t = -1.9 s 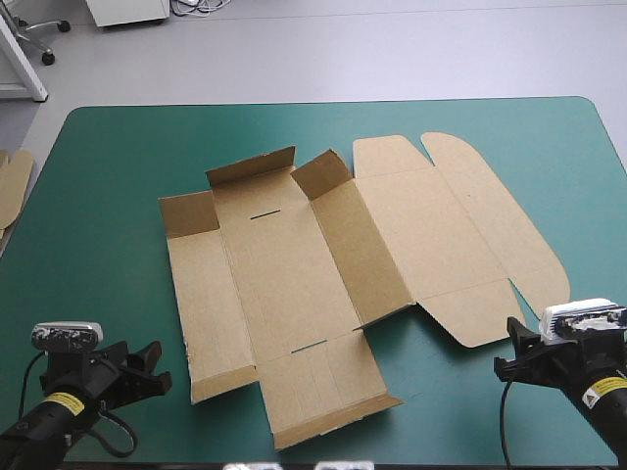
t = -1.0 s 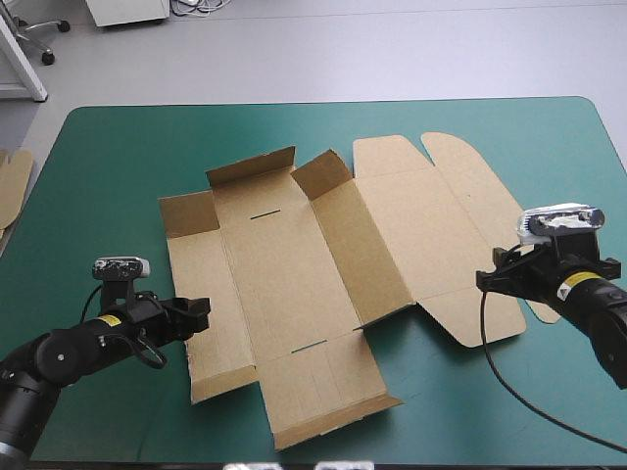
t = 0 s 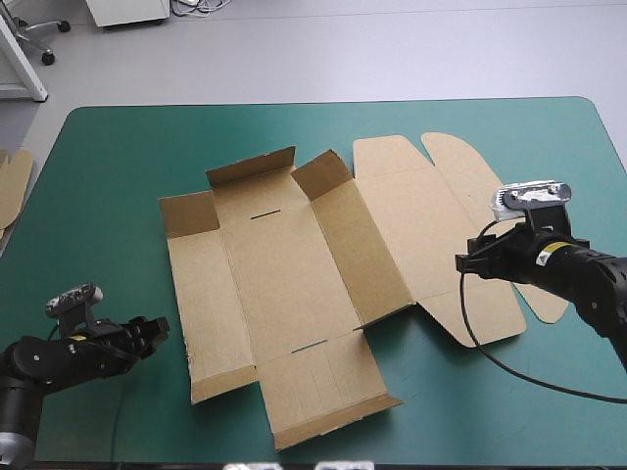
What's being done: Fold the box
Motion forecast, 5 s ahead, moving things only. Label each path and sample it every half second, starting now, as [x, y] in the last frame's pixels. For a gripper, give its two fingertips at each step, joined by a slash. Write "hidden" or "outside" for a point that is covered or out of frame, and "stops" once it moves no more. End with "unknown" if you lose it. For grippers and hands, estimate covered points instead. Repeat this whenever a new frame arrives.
brown cardboard box: [353, 275] [353, 275] [353, 275] [353, 275] [355, 273] [358, 271] [356, 271] [327, 288] [297, 292] [286, 289] [306, 301]
left gripper: [160, 318]/[166, 323] [171, 318]/[177, 325] [180, 316]/[188, 325] [179, 308]/[190, 315] [190, 297]/[201, 304] [204, 285]/[214, 292] [217, 269]/[225, 275] [220, 223]/[219, 231] [232, 188]/[228, 198] [258, 177]/[258, 186] [281, 177]/[282, 183]
right gripper: [469, 241]/[486, 241] [468, 242]/[483, 242] [466, 243]/[481, 243] [466, 244]/[481, 244] [466, 243]/[480, 243] [465, 242]/[479, 242] [465, 240]/[478, 240] [468, 232]/[481, 233] [486, 221]/[497, 222] [525, 204]/[532, 205] [544, 181]/[549, 183]

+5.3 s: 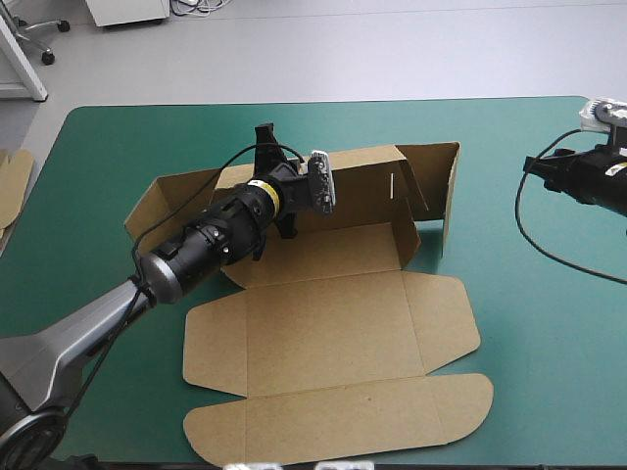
brown cardboard box: [316, 303] [323, 306] [330, 309] [337, 312] stops
left gripper: [293, 176]/[294, 182] [303, 174]/[304, 180] [314, 172]/[314, 178] [324, 169]/[324, 176] stops
right gripper: [544, 161]/[548, 164] [524, 159]/[527, 163] [505, 157]/[507, 162] [485, 156]/[486, 161] [468, 163]/[470, 168] [455, 186]/[456, 192] [444, 206]/[444, 212] [426, 225]/[427, 232] [465, 228]/[467, 235] [503, 171]/[505, 178] [484, 139]/[486, 145]

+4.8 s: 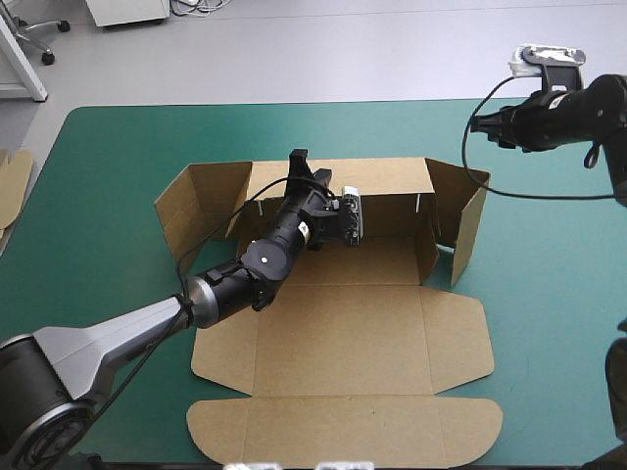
brown cardboard box: [335, 312] [334, 313] [333, 313] [331, 313] [326, 314] [320, 315] [318, 315] [318, 315] [320, 315] [329, 312] [337, 310]
right gripper: [489, 132]/[491, 138] [473, 152]/[475, 158] [458, 171]/[459, 177] [444, 190]/[445, 196] [434, 208]/[437, 209] [424, 227]/[429, 222] [415, 237]/[426, 228] [407, 236]/[429, 225] [403, 232]/[431, 219] [407, 216]/[431, 207] [411, 201]/[431, 196]

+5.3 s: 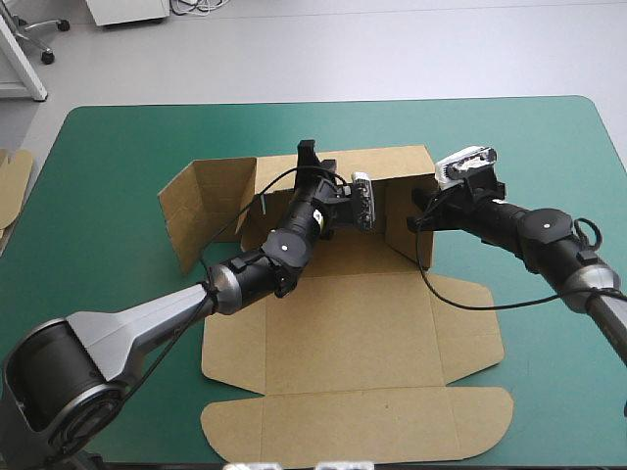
brown cardboard box: [342, 308] [348, 308] [354, 308] [361, 308] [361, 309] [362, 309] [370, 309] [385, 310] [389, 308] [387, 298] [387, 298]
left gripper: [331, 161]/[332, 169] [340, 168]/[344, 184] [349, 175]/[356, 199] [358, 182]/[368, 213] [240, 179]/[247, 202] [122, 176]/[125, 191] [54, 188]/[56, 196] [69, 214]/[74, 219] [76, 222]/[81, 226] [78, 224]/[84, 228] [82, 222]/[88, 226]
right gripper: [413, 192]/[431, 189] [419, 190]/[433, 187] [424, 188]/[434, 186] [429, 186]/[436, 184] [429, 190]/[437, 189] [430, 195]/[437, 194] [438, 189]/[445, 188] [450, 176]/[458, 175] [447, 176]/[458, 175] [441, 170]/[459, 169] [436, 185]/[457, 183]

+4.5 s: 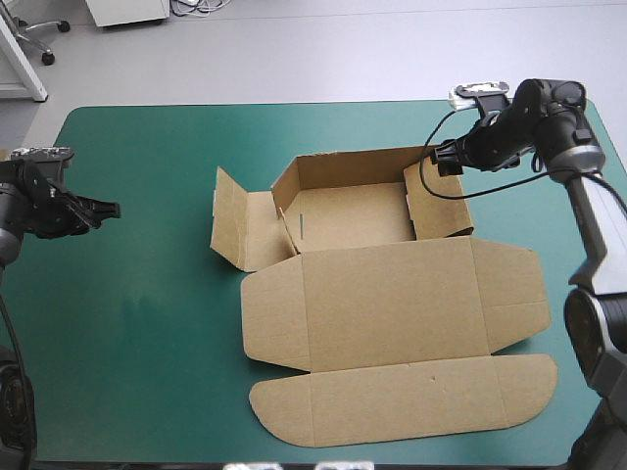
brown cardboard box: [387, 298] [387, 298] [387, 298] [386, 296] [381, 291] [387, 270] [387, 227] [363, 202] [364, 202] [371, 207] [374, 209]
left gripper: [78, 224]/[84, 228] [82, 222]/[88, 226] [86, 219]/[92, 223] [89, 217]/[95, 221] [90, 215]/[96, 219] [95, 219]/[101, 223] [114, 226]/[120, 230] [153, 209]/[159, 214] [191, 168]/[194, 174] [216, 147]/[217, 153] [249, 129]/[250, 136]
right gripper: [441, 170]/[459, 169] [436, 185]/[457, 183] [432, 200]/[454, 198] [429, 210]/[451, 207] [435, 202]/[450, 200] [452, 180]/[460, 179] [468, 138]/[475, 138] [462, 112]/[470, 112] [460, 111]/[468, 111] [458, 118]/[466, 118] [458, 120]/[465, 120]

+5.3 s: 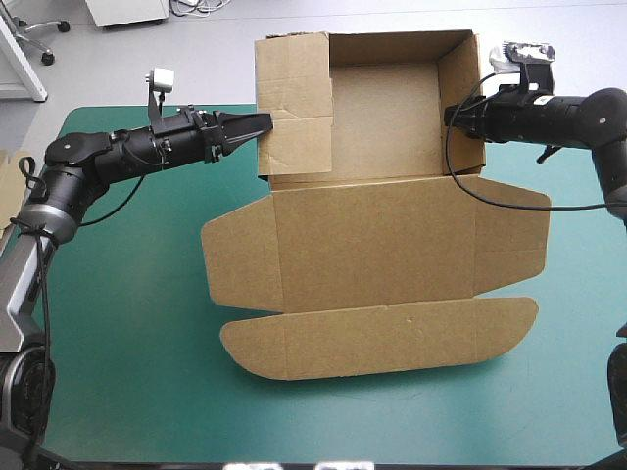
brown cardboard box: [375, 210] [377, 210] [374, 210] [368, 208] [364, 206] [354, 210] [340, 218] [350, 228] [356, 223] [361, 229] [353, 239]
left gripper: [270, 117]/[272, 125] [287, 120]/[287, 128] [288, 117]/[288, 125] [214, 105]/[214, 114] [94, 92]/[96, 101] [85, 106]/[87, 115] [147, 138]/[149, 145] [219, 131]/[221, 138] [243, 125]/[244, 133] [259, 129]/[260, 137] [263, 138]/[264, 146]
right gripper: [458, 120]/[465, 120] [458, 120]/[465, 120] [457, 120]/[465, 120] [457, 120]/[464, 120] [457, 120]/[464, 120] [448, 123]/[456, 123] [434, 126]/[442, 126] [428, 138]/[436, 138] [431, 137]/[439, 137] [433, 142]/[441, 142] [423, 148]/[431, 148]

